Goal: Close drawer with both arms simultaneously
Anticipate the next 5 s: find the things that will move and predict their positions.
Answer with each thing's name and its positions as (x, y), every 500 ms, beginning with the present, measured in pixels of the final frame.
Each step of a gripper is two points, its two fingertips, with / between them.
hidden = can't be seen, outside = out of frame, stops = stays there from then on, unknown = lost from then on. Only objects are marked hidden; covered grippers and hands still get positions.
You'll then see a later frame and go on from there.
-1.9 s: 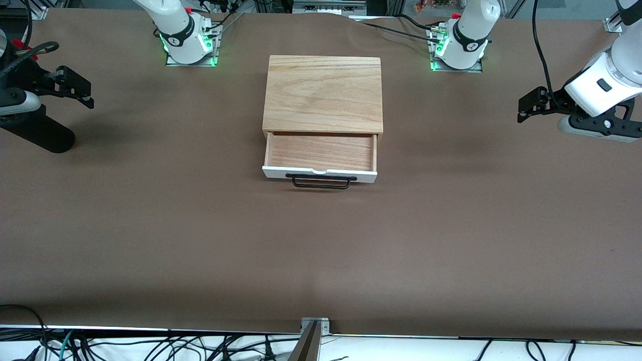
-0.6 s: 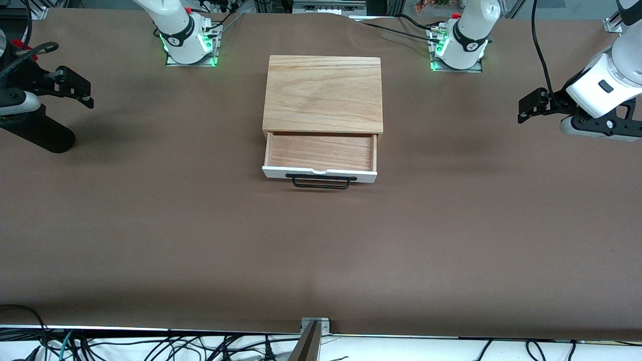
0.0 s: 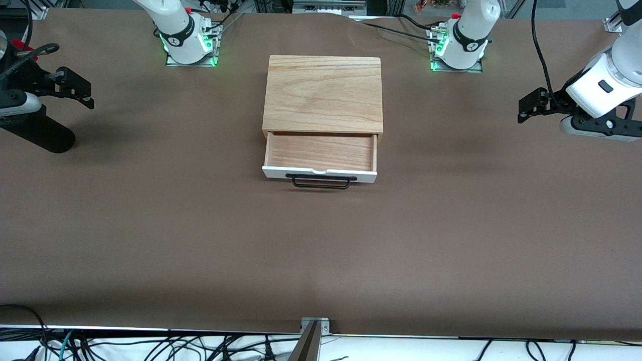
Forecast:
robot's left gripper: (519, 120)/(559, 125) (518, 120)/(558, 125) (517, 120)/(557, 125) (517, 119)/(557, 124) (517, 118)/(557, 123) (516, 118)/(556, 123) (504, 114)/(543, 121) (464, 138)/(500, 144) (401, 161)/(432, 166) (366, 183)/(395, 187) (354, 192)/(381, 195)
robot's right gripper: (47, 111)/(91, 105) (47, 111)/(91, 105) (48, 111)/(91, 105) (48, 111)/(91, 105) (48, 111)/(91, 105) (53, 117)/(96, 111) (84, 127)/(121, 119) (137, 154)/(167, 142) (159, 170)/(187, 155) (207, 189)/(231, 174) (237, 200)/(261, 187)

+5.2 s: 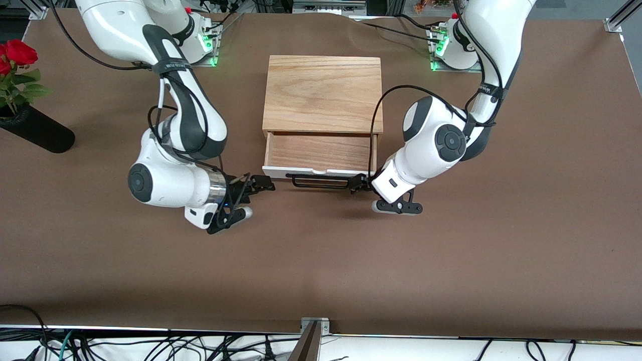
white-fronted wooden drawer: (321, 150) (321, 150) (321, 150) (321, 150) (321, 148) (321, 140) (322, 124) (323, 116) stops
robot's left gripper: (351, 191)/(378, 194) (348, 189)/(375, 192) (347, 188)/(374, 191) (346, 181)/(373, 185) (345, 180)/(372, 184) (346, 173)/(373, 176) (348, 153)/(375, 158) (347, 142)/(374, 147) (351, 138)/(378, 143) (361, 151)/(390, 156) (421, 188)/(456, 192)
robot's right gripper: (250, 199)/(273, 187) (266, 192)/(289, 181) (266, 191)/(288, 179) (266, 189)/(288, 178) (265, 186)/(287, 176) (266, 179)/(288, 168) (267, 161)/(287, 150) (269, 150)/(288, 139) (272, 147)/(291, 136) (246, 177)/(266, 164) (178, 210)/(200, 193)

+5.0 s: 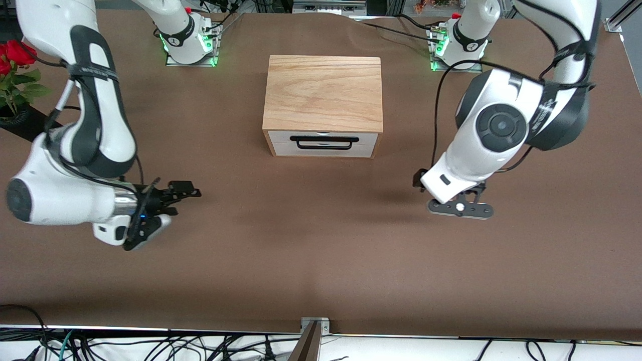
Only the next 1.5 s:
robot's left gripper: (422, 188)/(457, 192) (472, 149)/(514, 151) (513, 113)/(555, 115) (532, 117)/(573, 121)
robot's right gripper: (177, 210)/(199, 193) (108, 167)/(147, 153) (60, 132)/(103, 120) (62, 132)/(104, 120)

